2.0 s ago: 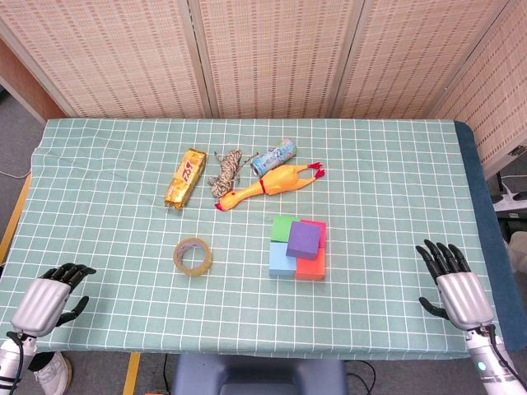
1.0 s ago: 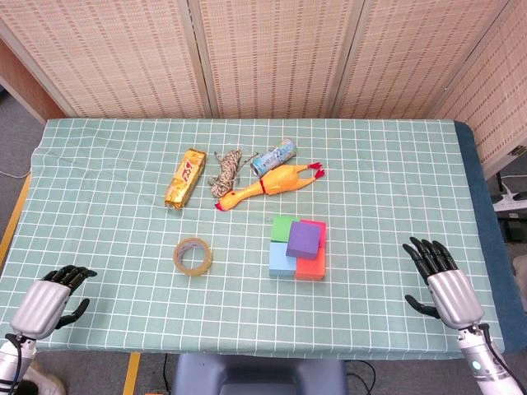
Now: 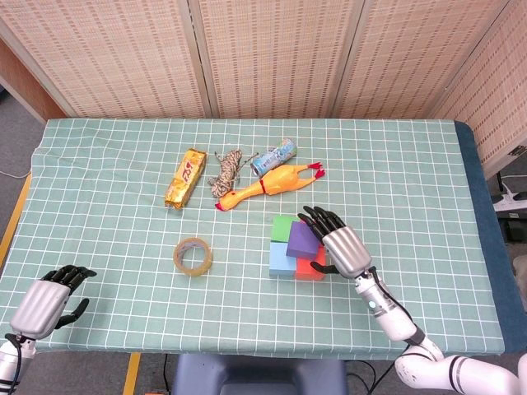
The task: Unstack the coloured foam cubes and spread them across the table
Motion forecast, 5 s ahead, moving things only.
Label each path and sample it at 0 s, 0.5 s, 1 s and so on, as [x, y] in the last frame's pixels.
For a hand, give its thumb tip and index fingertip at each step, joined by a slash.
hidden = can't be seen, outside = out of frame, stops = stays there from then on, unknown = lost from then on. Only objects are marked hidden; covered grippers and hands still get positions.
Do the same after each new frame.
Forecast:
purple foam cube: [303, 240] [303, 241] [318, 239] [403, 243] [409, 234] stops
orange foam cube: [310, 263] [310, 263] [310, 263] [310, 263] [310, 263] [310, 263] [310, 263] [310, 263] [310, 263] [317, 265] [352, 259]
pink-red foam cube: [312, 235] [312, 235] [312, 235] [312, 235] [312, 235] [312, 235] [309, 235] [303, 234] [300, 234] stops
green foam cube: [285, 230] [285, 230] [286, 230] [286, 230] [286, 230] [286, 230] [283, 230] [277, 230] [273, 229] stops
right robot hand: [311, 263]/[298, 214] [298, 258]/[289, 221] [313, 254]/[306, 224] [396, 256]/[394, 225] [386, 261]/[382, 215] [361, 274]/[353, 227] [336, 276]/[325, 230] [326, 279]/[314, 234] [323, 283]/[311, 239] [325, 280]/[317, 251] [357, 275]/[359, 258]

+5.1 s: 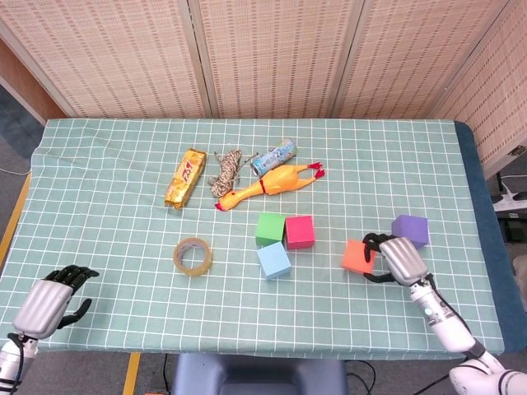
orange foam cube: [359, 258] [374, 271] [369, 286] stops
pink-red foam cube: [300, 232] [300, 232] [300, 232] [300, 232] [300, 232] [300, 232] [306, 232] [335, 223] [346, 215] [337, 211] [335, 211]
right robot hand: [364, 274]/[367, 260] [381, 285]/[380, 263] [371, 280]/[360, 236] [331, 258]/[319, 217] [308, 250]/[296, 214] [299, 248]/[289, 213] [303, 246]/[294, 214] [330, 237]/[324, 206] [336, 241]/[324, 208] [320, 257]/[297, 221] [294, 264]/[268, 244]

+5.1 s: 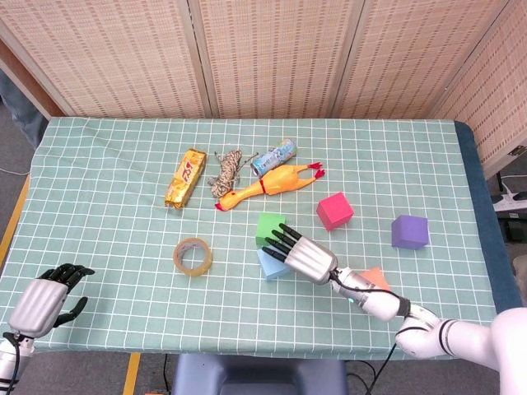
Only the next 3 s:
light blue foam cube: [274, 261] [274, 261] [273, 259] [287, 254] [336, 253] [390, 262] [394, 267]
right robot hand: [288, 265]/[263, 249] [280, 268]/[247, 253] [279, 268]/[248, 251] [295, 266]/[267, 245] [344, 269]/[321, 239] [396, 281]/[380, 242] [407, 290]/[390, 244]

